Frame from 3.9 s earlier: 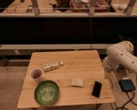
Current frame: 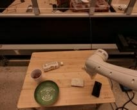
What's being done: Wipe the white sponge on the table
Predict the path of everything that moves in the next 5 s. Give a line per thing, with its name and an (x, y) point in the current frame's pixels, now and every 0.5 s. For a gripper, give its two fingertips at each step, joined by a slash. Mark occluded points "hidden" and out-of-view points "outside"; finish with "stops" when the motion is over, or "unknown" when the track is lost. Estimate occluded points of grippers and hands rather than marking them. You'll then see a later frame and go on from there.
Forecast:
robot's right gripper: (92, 77)/(82, 68) (90, 77)/(81, 68) (86, 83)/(78, 73) (83, 85)/(79, 77) (84, 88)/(79, 73) (83, 88)/(78, 74) (82, 89)/(78, 75) (82, 89)/(78, 75) (81, 88)/(77, 75) (80, 88)/(77, 75) (77, 86)/(75, 77)

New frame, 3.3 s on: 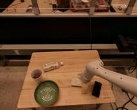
white sponge: (77, 83) (77, 83) (77, 83) (76, 83) (76, 83) (75, 83) (75, 83) (73, 83) (73, 83) (73, 83) (73, 85)
robot's right gripper: (82, 89)/(78, 75) (81, 88)/(77, 75) (80, 88)/(77, 75) (79, 87)/(76, 76) (76, 84)/(75, 80) (74, 82)/(73, 80) (72, 81)/(72, 80) (72, 81)/(71, 80) stops

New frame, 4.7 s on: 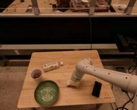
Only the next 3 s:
white sponge: (73, 83) (74, 86) (76, 87) (85, 85) (85, 78) (84, 72) (76, 74)
robot's right gripper: (71, 82)/(71, 81) (72, 83)/(72, 81) (75, 87)/(75, 85) (85, 84)/(85, 82) (86, 75)/(87, 74) (83, 71)/(83, 70) (74, 74)/(74, 73)

